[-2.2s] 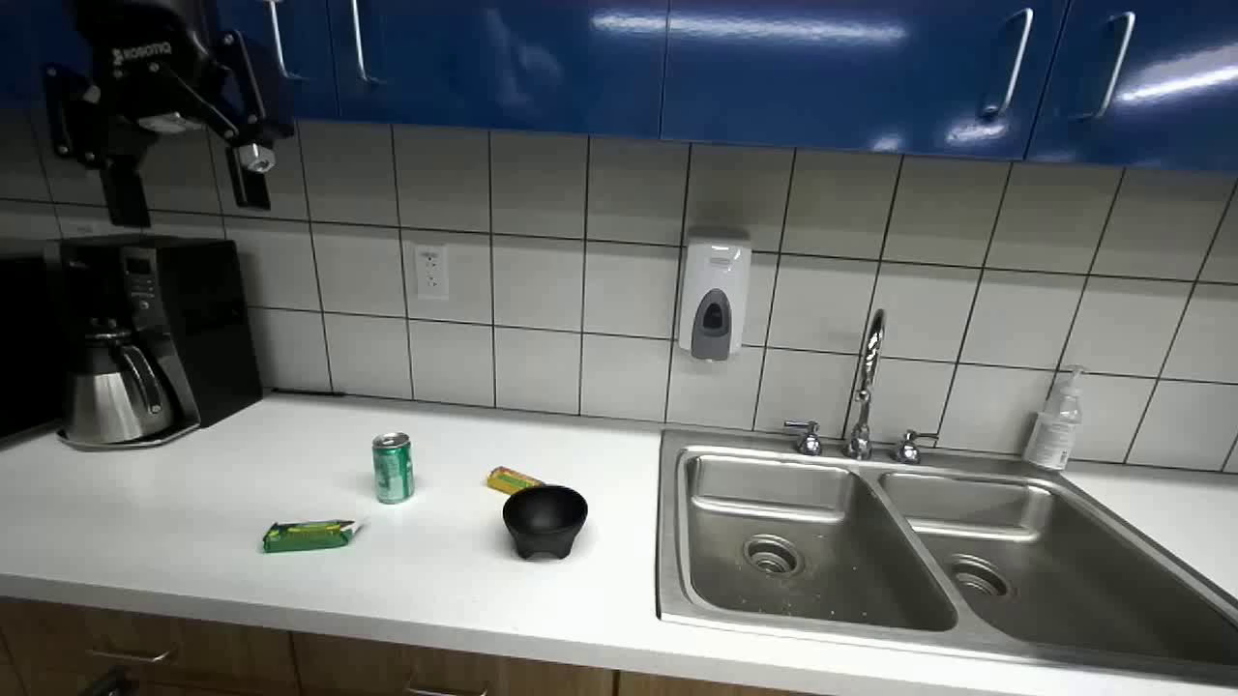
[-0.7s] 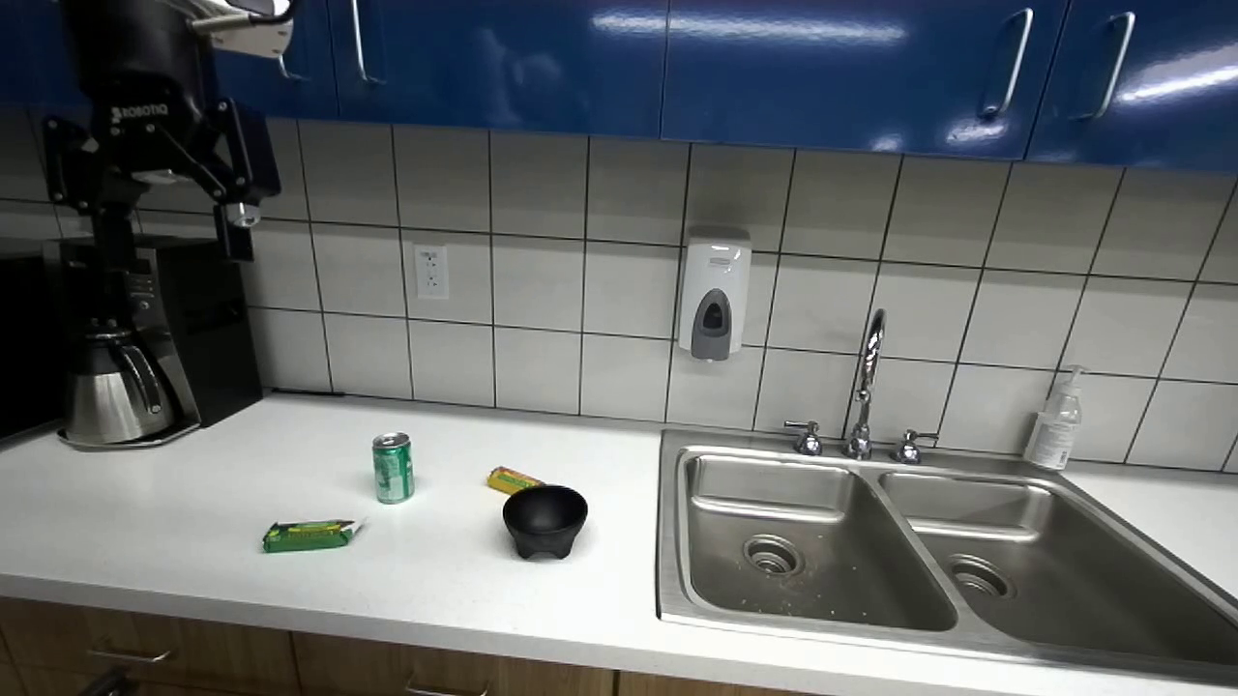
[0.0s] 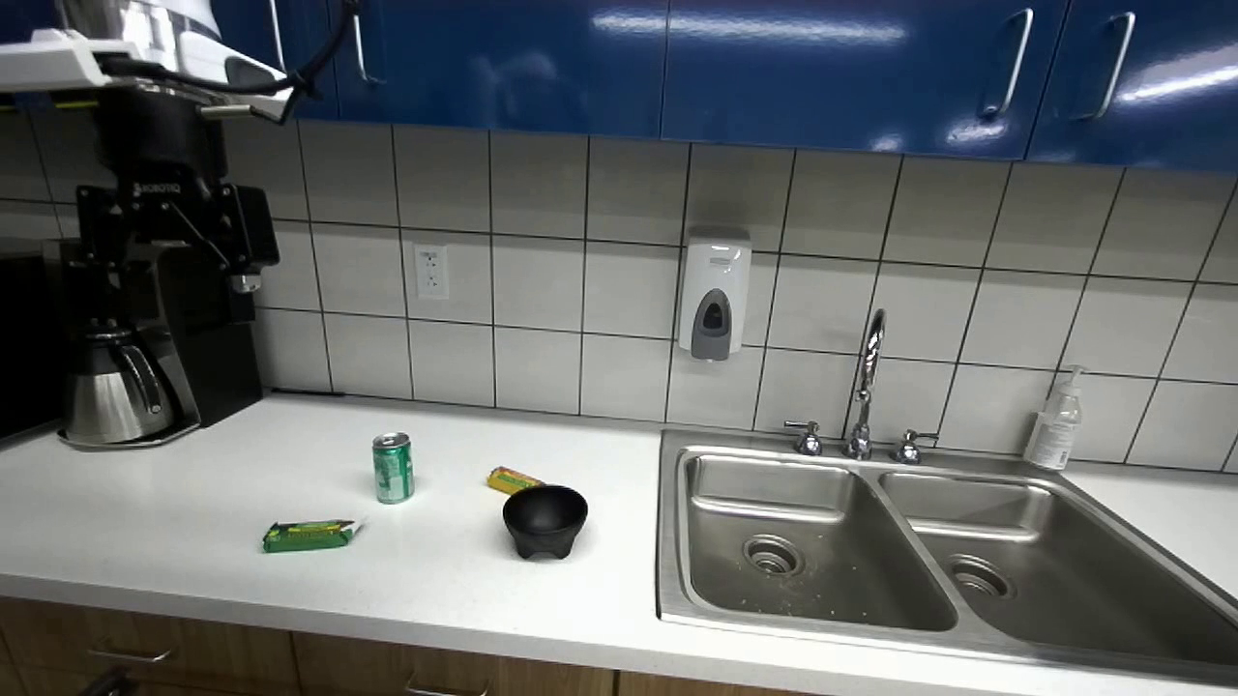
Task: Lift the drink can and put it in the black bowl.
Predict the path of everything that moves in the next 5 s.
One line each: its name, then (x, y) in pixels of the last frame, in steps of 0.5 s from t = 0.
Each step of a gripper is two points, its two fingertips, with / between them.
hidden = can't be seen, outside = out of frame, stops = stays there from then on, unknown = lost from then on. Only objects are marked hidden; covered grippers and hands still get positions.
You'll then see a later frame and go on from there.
gripper: (245, 321)/(150, 319) (260, 359)/(171, 355) (272, 389)/(189, 385) (276, 420)/(200, 415) (292, 431)/(224, 423) (326, 441)/(267, 431) (334, 437)/(277, 428) (321, 446)/(261, 438) (327, 460)/(269, 451) (356, 473)/(298, 467) (362, 482)/(305, 476)

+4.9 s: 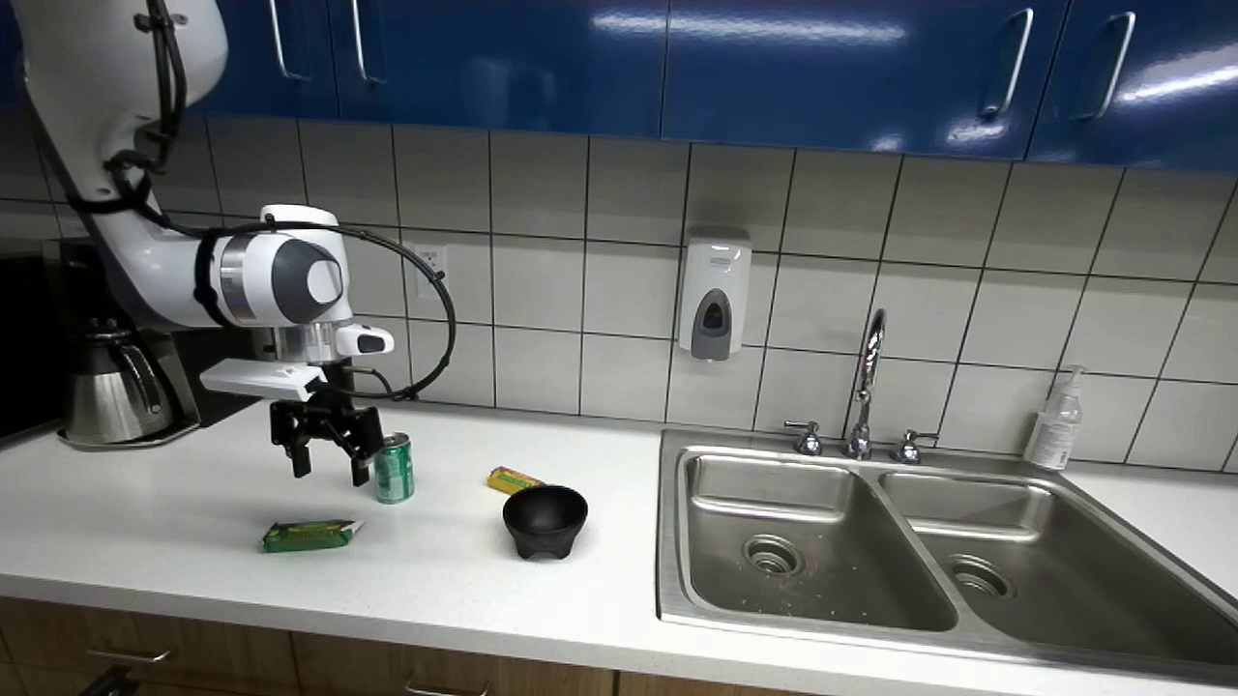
green drink can: (393, 468) (393, 468) (393, 468) (393, 468) (393, 468) (393, 468) (395, 468) (399, 468) (402, 468) (409, 461) (427, 445)
gripper: (361, 482)/(304, 476) (374, 476)/(320, 470) (384, 472)/(332, 467) (396, 473)/(347, 467) (405, 473)/(357, 467) (409, 474)/(363, 468) (415, 475)/(371, 470) (412, 476)/(381, 472) (415, 475)/(385, 471) (423, 466)/(393, 463) (440, 452)/(411, 448)

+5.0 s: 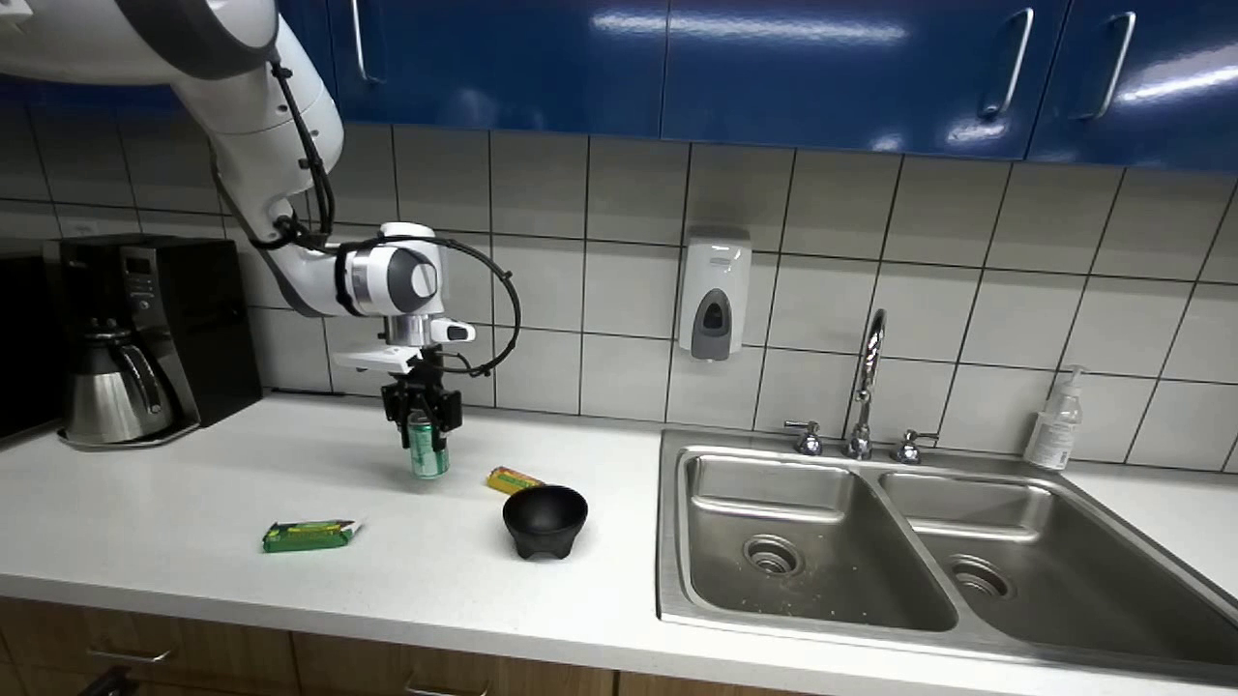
green drink can: (427, 445) (449, 437) (471, 435) (491, 442) (512, 449) (522, 465) (531, 481) (540, 497) (542, 501) stops
gripper: (440, 452)/(411, 448) (462, 447)/(433, 442) (484, 443)/(455, 438) (500, 450)/(471, 443) (523, 460)/(494, 452) (539, 473)/(510, 464) (550, 490)/(520, 480) (551, 511)/(521, 501) (550, 520)/(521, 509) (562, 507)/(519, 492) (563, 484)/(519, 470)

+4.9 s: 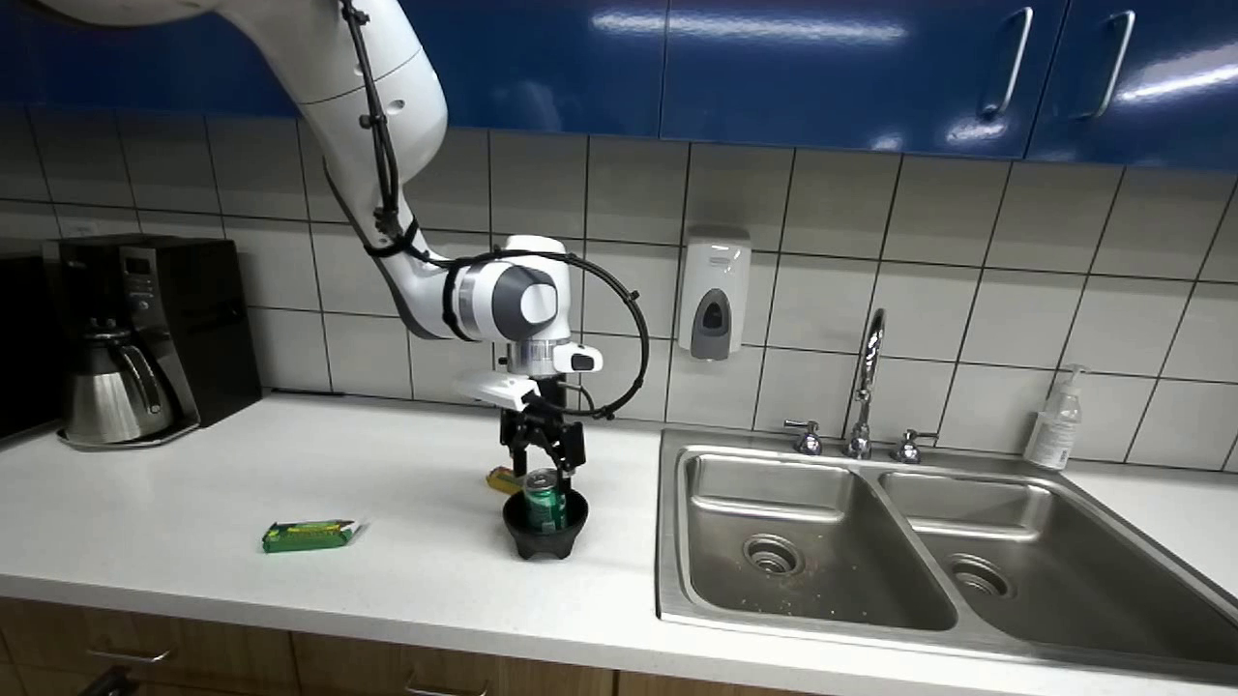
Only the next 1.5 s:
gripper: (564, 493)/(521, 478) (552, 463)/(505, 450) (534, 439)/(483, 428) (509, 407)/(452, 401)

